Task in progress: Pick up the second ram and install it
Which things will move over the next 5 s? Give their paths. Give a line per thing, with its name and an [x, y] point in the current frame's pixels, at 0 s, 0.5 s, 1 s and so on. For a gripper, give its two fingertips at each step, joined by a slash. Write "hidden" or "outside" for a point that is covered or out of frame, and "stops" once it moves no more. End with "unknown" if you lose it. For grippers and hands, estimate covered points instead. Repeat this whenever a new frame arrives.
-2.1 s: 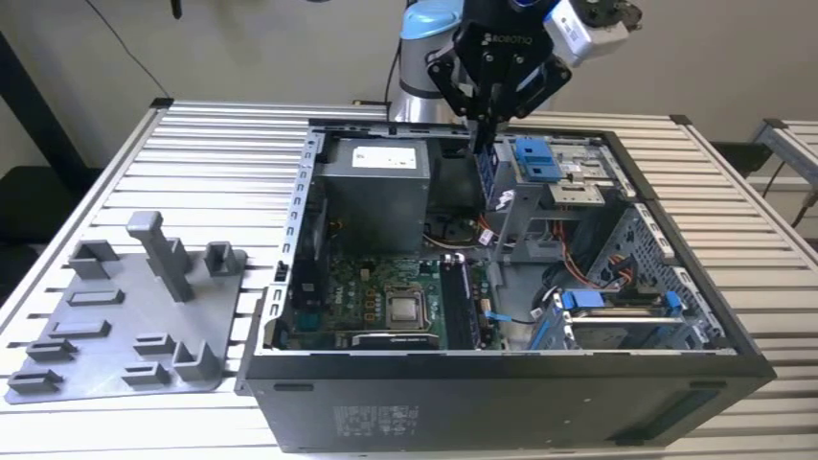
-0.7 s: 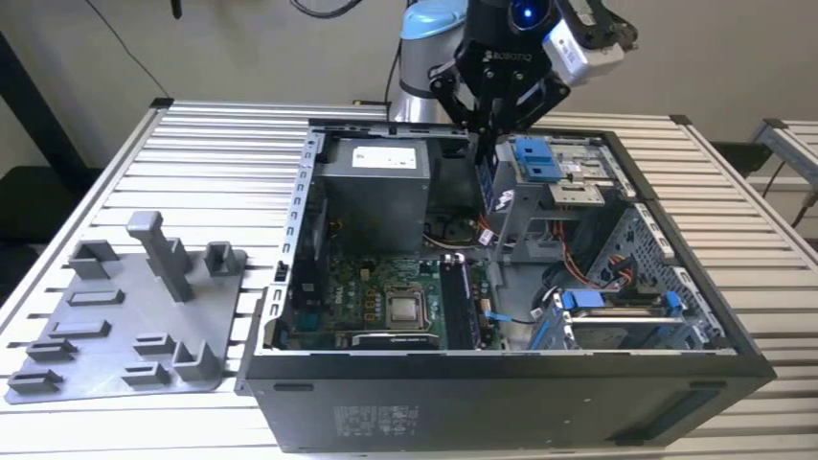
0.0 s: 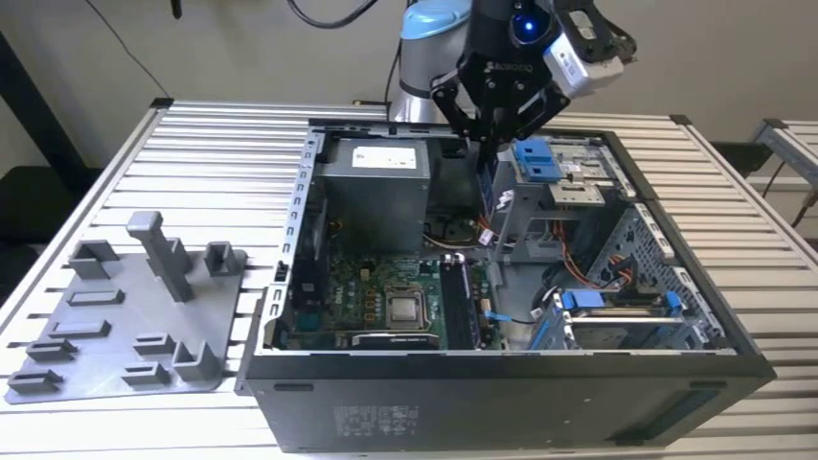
RAM stick: [487, 190] [487, 194] [487, 197] [487, 201] [487, 208] [487, 215] [486, 218] [486, 221] stops
gripper: [483, 166]/[479, 165] [484, 170]/[480, 170] [484, 174]/[480, 174] [484, 178]/[480, 178] [484, 185]/[480, 185] [484, 192]/[480, 192] [484, 196]/[480, 196] [483, 198]/[479, 198] stops

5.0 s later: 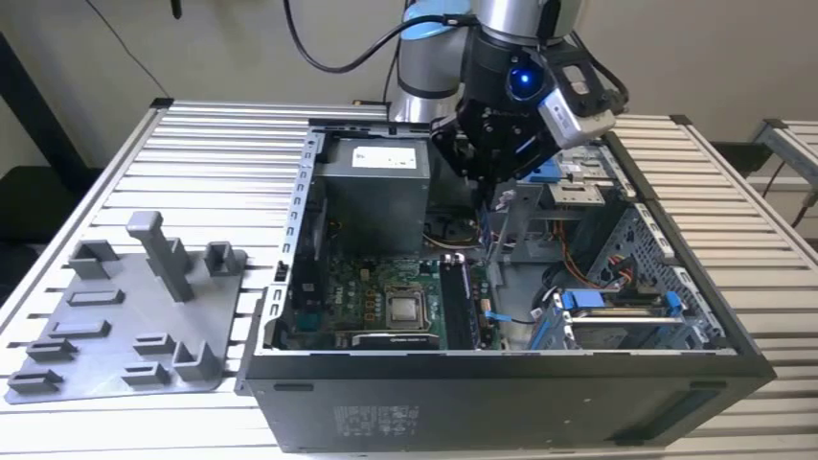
RAM stick: [484, 227] [484, 229] [484, 232] [482, 237] [482, 243] [481, 249] [480, 253] [478, 257] [476, 261] [473, 265] [471, 268]
gripper: [482, 202]/[478, 202] [482, 203]/[478, 203] [481, 205]/[477, 205] [480, 210]/[476, 210] [479, 216]/[475, 216] [477, 222]/[474, 222] [477, 227]/[473, 227] [476, 229]/[473, 229] [476, 233]/[472, 233] [474, 238]/[470, 238] [470, 242]/[466, 242]

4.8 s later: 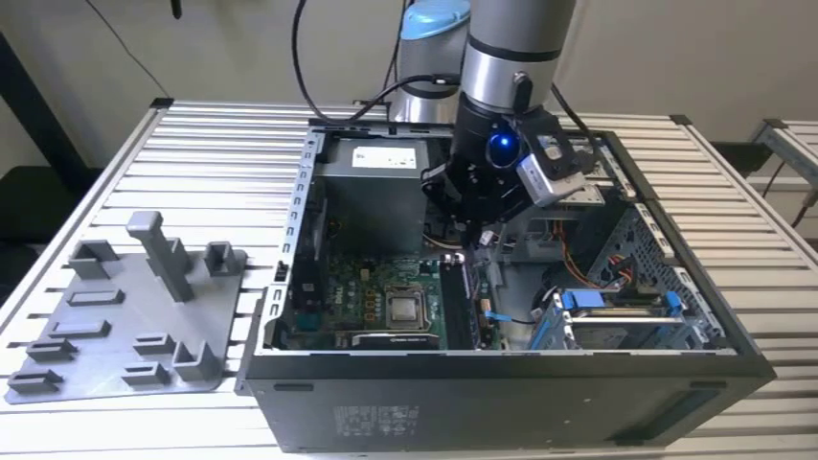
RAM stick: [472, 267] [469, 271] [467, 274] [465, 278] [462, 282] [460, 286] [458, 289] [458, 292] [457, 295] stops
gripper: [471, 241]/[468, 241] [468, 245]/[464, 245] [466, 248]/[463, 248] [463, 253]/[459, 253] [459, 257]/[455, 257] [457, 261]/[454, 261] [456, 267]/[453, 267] [456, 273]/[452, 273] [455, 278]/[452, 278] stops

